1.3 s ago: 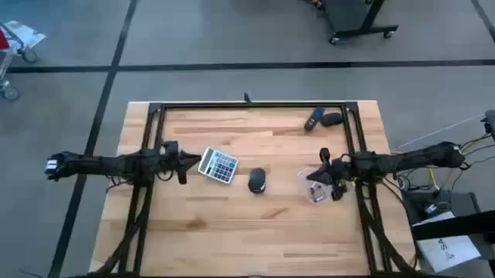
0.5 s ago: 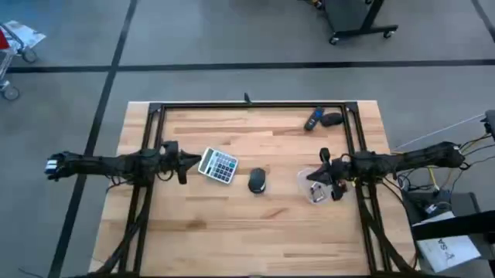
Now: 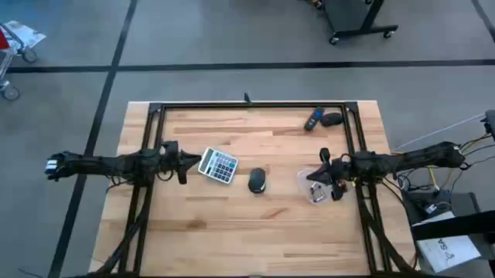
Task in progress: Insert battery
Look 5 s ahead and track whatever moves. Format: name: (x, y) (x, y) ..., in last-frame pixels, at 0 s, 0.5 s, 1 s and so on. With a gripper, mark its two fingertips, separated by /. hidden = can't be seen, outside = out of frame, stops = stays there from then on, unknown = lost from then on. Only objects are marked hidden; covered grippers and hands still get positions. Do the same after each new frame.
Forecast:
left gripper: (201, 157)/(201, 158) (201, 157)/(201, 158) (201, 157)/(201, 158) (201, 157)/(201, 158) (201, 152)/(201, 154) (198, 152)/(199, 154) (196, 156)/(198, 158) (200, 161)/(203, 160) (206, 165)/(209, 162) (214, 166)/(216, 164) (220, 164)/(222, 164)
right gripper: (306, 177)/(306, 178) (306, 177)/(306, 178) (306, 176)/(306, 178) (306, 176)/(306, 178) (306, 168)/(306, 169) (299, 168)/(299, 170) (287, 174)/(287, 178) (272, 174)/(271, 185) (262, 175)/(261, 190) stops

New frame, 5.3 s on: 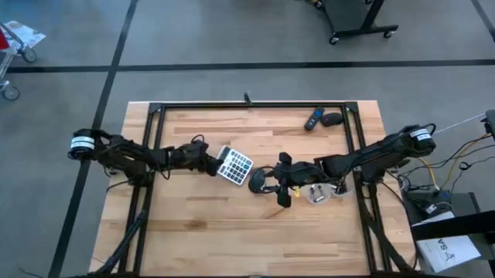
calculator: (233, 164) (234, 162) (235, 159) (235, 158) (233, 159) (232, 160) (229, 162) (224, 170) (225, 175) (226, 180) (227, 182)
left gripper: (222, 161)/(224, 162) (224, 157)/(225, 159) (227, 153)/(227, 156) (228, 152)/(228, 155) (226, 154)/(226, 157) (223, 156)/(223, 161) (214, 160)/(214, 172) (207, 173)/(206, 182) (208, 175)/(207, 182) (209, 177)/(208, 183) (211, 178)/(210, 183)
right gripper: (262, 175)/(261, 190) (258, 169)/(256, 185) (253, 164)/(251, 179) (248, 161)/(246, 174) (243, 161)/(241, 170) (238, 161)/(237, 166) (235, 161)/(233, 167) (231, 168)/(230, 173) (232, 172)/(232, 179) (233, 177)/(233, 185) (247, 178)/(246, 188)

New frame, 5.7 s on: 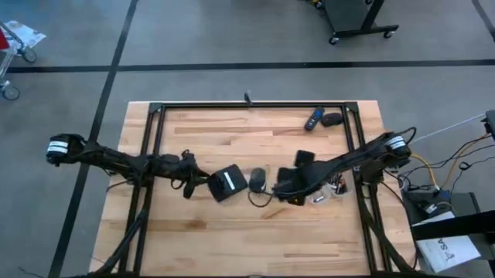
clear tub full of batteries: (339, 182) (339, 182) (339, 182) (339, 182) (338, 182) (335, 182) (331, 180) (329, 178) (327, 177) stops
left gripper: (215, 178)/(214, 181) (212, 171)/(214, 176) (212, 169)/(214, 175) (212, 169)/(214, 175) (212, 170)/(214, 175) (212, 171)/(214, 175) (212, 174)/(213, 178) (210, 172)/(210, 177) (202, 169)/(203, 174) (203, 168)/(204, 173) (206, 174)/(208, 180)
right gripper: (277, 177)/(275, 191) (305, 179)/(305, 191) (313, 180)/(313, 190) (316, 177)/(316, 186) (317, 179)/(318, 185) (317, 180)/(319, 185) (318, 180)/(320, 183) (317, 179)/(319, 181) (312, 176)/(314, 178) (295, 171)/(296, 174) (260, 185)/(260, 189)

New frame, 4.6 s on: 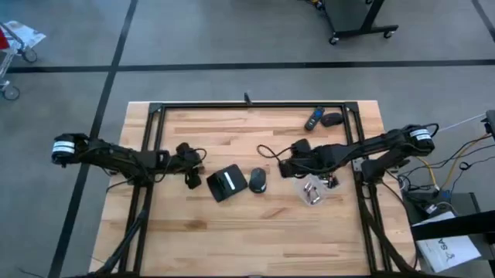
calculator: (227, 183) (227, 186) (230, 193) stops
black computer mouse: (257, 180) (257, 180) (259, 180) (262, 174) stops
left gripper: (203, 168)/(204, 173) (207, 175)/(209, 181) (210, 191)/(210, 197) (218, 194)/(220, 203) (220, 191)/(223, 201) (221, 191)/(224, 201) (221, 192)/(224, 200) (222, 192)/(224, 200) (223, 192)/(224, 198) (224, 186)/(222, 198) (220, 187)/(220, 199)
right gripper: (291, 170)/(292, 173) (252, 189)/(252, 193) (241, 195)/(241, 198) (242, 188)/(243, 191) (247, 187)/(247, 190) (242, 189)/(243, 192) (236, 191)/(236, 194) (230, 192)/(230, 195) stops

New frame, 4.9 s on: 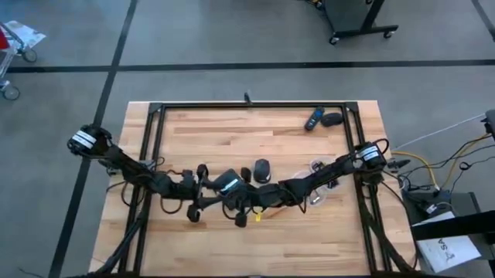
left gripper: (220, 186)/(220, 199) (220, 190)/(220, 197) (220, 191)/(220, 196) (220, 189)/(220, 197) (220, 189)/(219, 196) (219, 189)/(218, 195) (222, 189)/(222, 194) (231, 188)/(231, 193) (239, 188)/(240, 192) stops
right gripper: (227, 192)/(227, 195) (226, 192)/(226, 195) (226, 192)/(226, 195) (226, 192)/(226, 195) (226, 192)/(226, 195) (226, 191)/(226, 196) (235, 188)/(235, 194) (258, 181)/(257, 188) (275, 177)/(272, 184) (287, 179)/(284, 185) (277, 186)/(275, 190)

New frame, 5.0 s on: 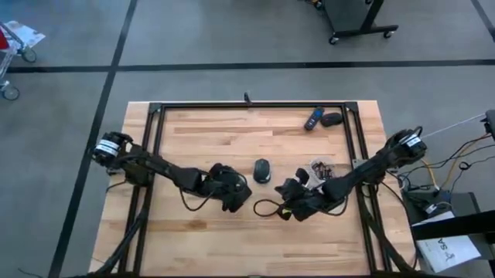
left gripper: (241, 188)/(241, 192) (240, 189)/(240, 193) (240, 189)/(240, 193) (238, 189)/(238, 194) (235, 189)/(236, 195) (228, 189)/(230, 197) (219, 191)/(222, 200) (217, 192)/(220, 200) (216, 192)/(219, 200) (214, 192)/(217, 201) (211, 192)/(213, 202)
right gripper: (277, 186)/(275, 190) (274, 188)/(272, 191) (271, 190)/(270, 193) (269, 191)/(268, 193) (265, 188)/(264, 191) (251, 189)/(251, 191) (235, 193)/(235, 196) (228, 194)/(228, 196) stops

